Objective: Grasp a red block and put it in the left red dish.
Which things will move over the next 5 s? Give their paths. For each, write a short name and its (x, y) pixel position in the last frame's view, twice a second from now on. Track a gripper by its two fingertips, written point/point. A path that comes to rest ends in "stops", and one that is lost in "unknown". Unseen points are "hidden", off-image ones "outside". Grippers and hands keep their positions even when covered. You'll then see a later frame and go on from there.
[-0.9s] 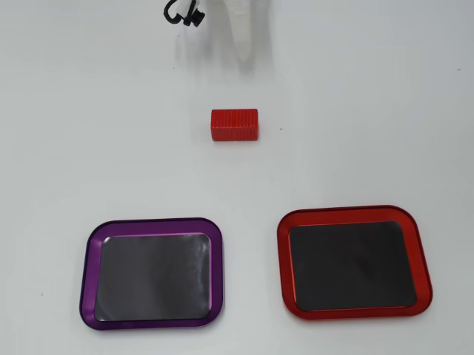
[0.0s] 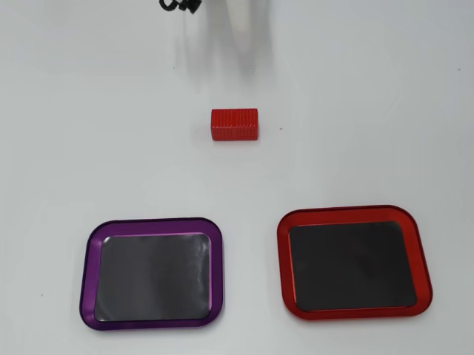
red block: (235, 125) (235, 125) (235, 125) (234, 125) (237, 120) (254, 94) (341, 81) (391, 158) (387, 234) (382, 251) (385, 256)
gripper: (236, 34)/(236, 34) (238, 41)/(239, 50) (241, 84)/(244, 112) (222, 120)/(224, 147) (212, 123)/(212, 128) (240, 102)/(241, 106) (339, 51)/(343, 48) (385, 179)/(390, 179) (373, 240)/(378, 243) (363, 224)/(378, 235) (347, 99)/(374, 109)

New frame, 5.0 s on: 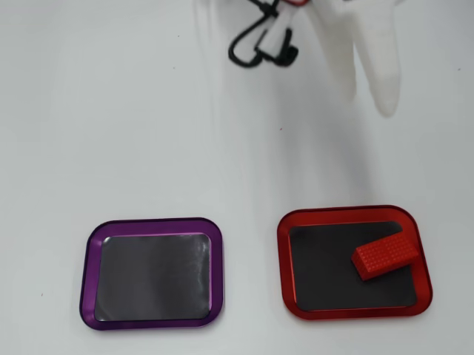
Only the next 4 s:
gripper: (347, 99)/(374, 109) outside (228, 30)/(231, 32) (230, 53)/(231, 65) (229, 52)/(229, 53) stops

